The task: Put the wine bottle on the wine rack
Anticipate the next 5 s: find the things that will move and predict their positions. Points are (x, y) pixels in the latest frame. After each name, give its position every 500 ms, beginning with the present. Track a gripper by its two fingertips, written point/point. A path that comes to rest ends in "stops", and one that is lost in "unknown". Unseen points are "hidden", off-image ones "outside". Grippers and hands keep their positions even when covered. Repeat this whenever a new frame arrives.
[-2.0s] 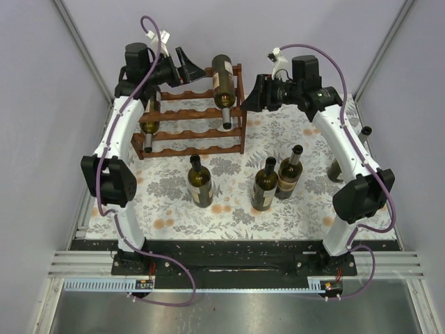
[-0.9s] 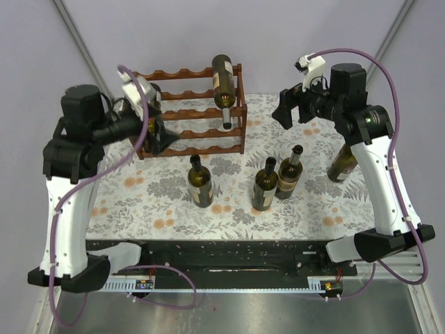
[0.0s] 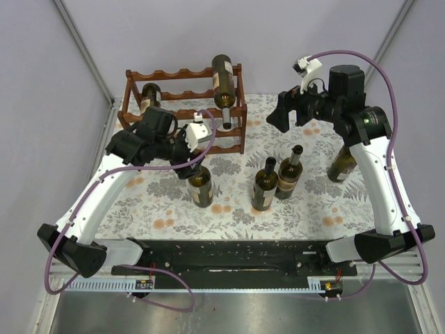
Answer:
green wine bottle: (200, 184) (200, 184) (200, 182) (204, 147) (200, 143) (196, 138) (206, 138) (202, 140) (207, 146) (211, 152) (214, 158)
robot's left gripper: (194, 156)/(202, 173) (199, 161)/(202, 168) (198, 160)/(201, 167) (197, 119)/(202, 128) (199, 95)/(205, 104) (202, 95)/(208, 103) (209, 94)/(214, 102) (207, 91)/(213, 99) (200, 99)/(207, 109) (176, 78)/(195, 111) (172, 104)/(176, 140)
robot's right gripper: (267, 119)/(287, 106) (267, 119)/(287, 106) (263, 121)/(280, 107) (237, 137)/(248, 117) (217, 147)/(224, 125) (203, 158)/(206, 135) (198, 159)/(199, 136) (195, 161)/(193, 140) (199, 165)/(198, 144) (209, 179)/(210, 161) (210, 179)/(212, 163)

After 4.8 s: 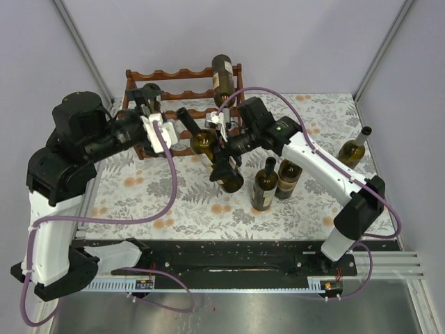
green wine bottle: (213, 156) (215, 161) (217, 167) (218, 172) (218, 174) (218, 177) (215, 190) (209, 202) (192, 186) (176, 173) (163, 157)
robot's left gripper: (165, 92)/(178, 130) (187, 120)/(176, 147) (196, 121)/(182, 139) (195, 132)/(185, 143) (191, 138)/(185, 144) (181, 150)/(177, 157) (178, 172)/(174, 180) (172, 183)/(169, 191) (154, 188)/(155, 196) (139, 192)/(144, 198) (134, 188)/(141, 192)
robot's right gripper: (210, 179)/(212, 162) (210, 183)/(213, 168) (211, 186)/(213, 171) (212, 190)/(214, 175) (215, 192)/(216, 178) (213, 194)/(214, 182) (210, 192)/(210, 177) (209, 188)/(210, 173) (211, 172)/(215, 151) stops

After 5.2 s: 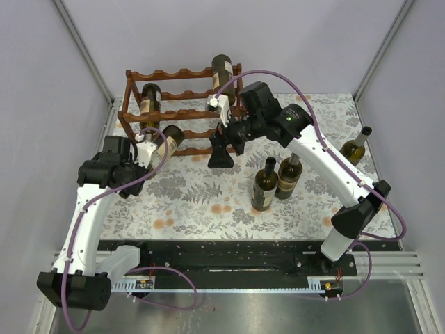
green wine bottle: (159, 152) (158, 152) (164, 153) (164, 152) (165, 150) (173, 142) (173, 136) (172, 132) (173, 127) (173, 123) (173, 121)
robot's left gripper: (134, 186)/(141, 189) (138, 185)/(145, 187) (147, 186)/(155, 188) (154, 186)/(161, 186) (161, 185)/(168, 184) (175, 177)/(181, 176) (178, 169)/(184, 167) (177, 166)/(183, 164) (176, 160)/(183, 158) (176, 156)/(182, 155) (175, 154)/(181, 153)
robot's right gripper: (209, 165)/(217, 146) (215, 151)/(228, 132) (219, 148)/(232, 131) (223, 145)/(237, 129) (223, 146)/(236, 131) (224, 146)/(237, 131) (225, 148)/(238, 133) (225, 150)/(238, 135) (226, 153)/(239, 138) stops

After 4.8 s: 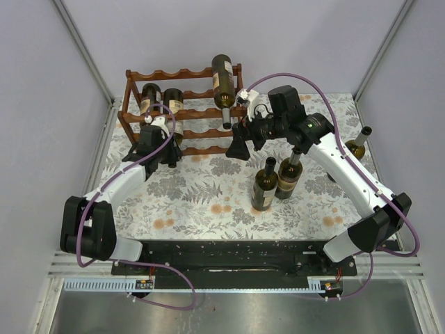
green wine bottle: (173, 121) (173, 121) (174, 120) (176, 118) (175, 117) (174, 116) (174, 115) (175, 112) stops
robot's left gripper: (175, 154)/(181, 153) (175, 153)/(181, 152) (172, 147)/(181, 146) (170, 145)/(177, 144) (171, 144)/(178, 144) (172, 144)/(179, 143) (173, 142)/(180, 140) (173, 139)/(180, 138) (172, 138)/(179, 137) (173, 137)/(180, 136) (172, 134)/(181, 133)

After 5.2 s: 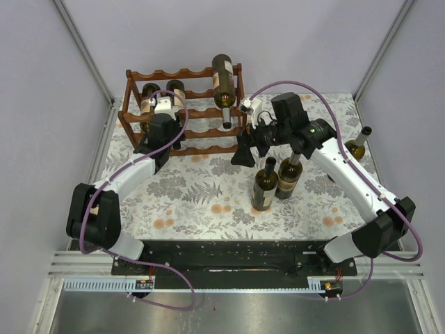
green wine bottle: (265, 186) (265, 186) (265, 186) (265, 186) (265, 186) (265, 186) (265, 186) (265, 186) (265, 186) (264, 188) (257, 177)
robot's left gripper: (173, 129)/(182, 128) (173, 127)/(183, 126) (166, 127)/(179, 127) (163, 128)/(183, 139) (154, 117)/(179, 135) (163, 114)/(186, 133) (166, 112)/(188, 132) (166, 112)/(188, 132) (167, 114)/(188, 134) (180, 127)/(198, 146) (204, 135)/(216, 155)
robot's right gripper: (232, 161)/(243, 146) (232, 162)/(243, 146) (233, 161)/(245, 145) (246, 142)/(262, 121) (271, 141)/(292, 118) (278, 173)/(292, 145) (268, 176)/(279, 151) (262, 174)/(272, 154) (263, 172)/(269, 160) (263, 171)/(267, 163) (258, 158)/(262, 150)

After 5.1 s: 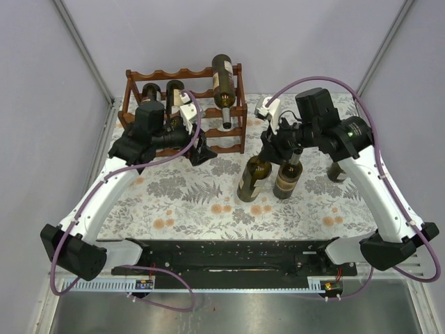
green wine bottle: (255, 175) (252, 169) (248, 162) (246, 157) (246, 154) (244, 153) (241, 152) (237, 146) (235, 146) (233, 145) (232, 148)
robot's left gripper: (205, 134)/(218, 154) (216, 134)/(223, 157) (233, 149)/(232, 175) (239, 155)/(237, 180) (246, 162)/(243, 182) (244, 163)/(241, 184) (236, 158)/(235, 179) (229, 154)/(229, 174) (225, 148)/(224, 171) (218, 148)/(219, 170) (215, 150)/(216, 172)
robot's right gripper: (259, 157)/(262, 149) (257, 150)/(261, 141) (257, 141)/(260, 132) (256, 132)/(259, 122) (253, 128)/(257, 118) (252, 130)/(256, 121) (250, 131)/(255, 118) (250, 132)/(257, 117) (248, 134)/(252, 125) (250, 139)/(258, 121) (250, 143)/(260, 119)

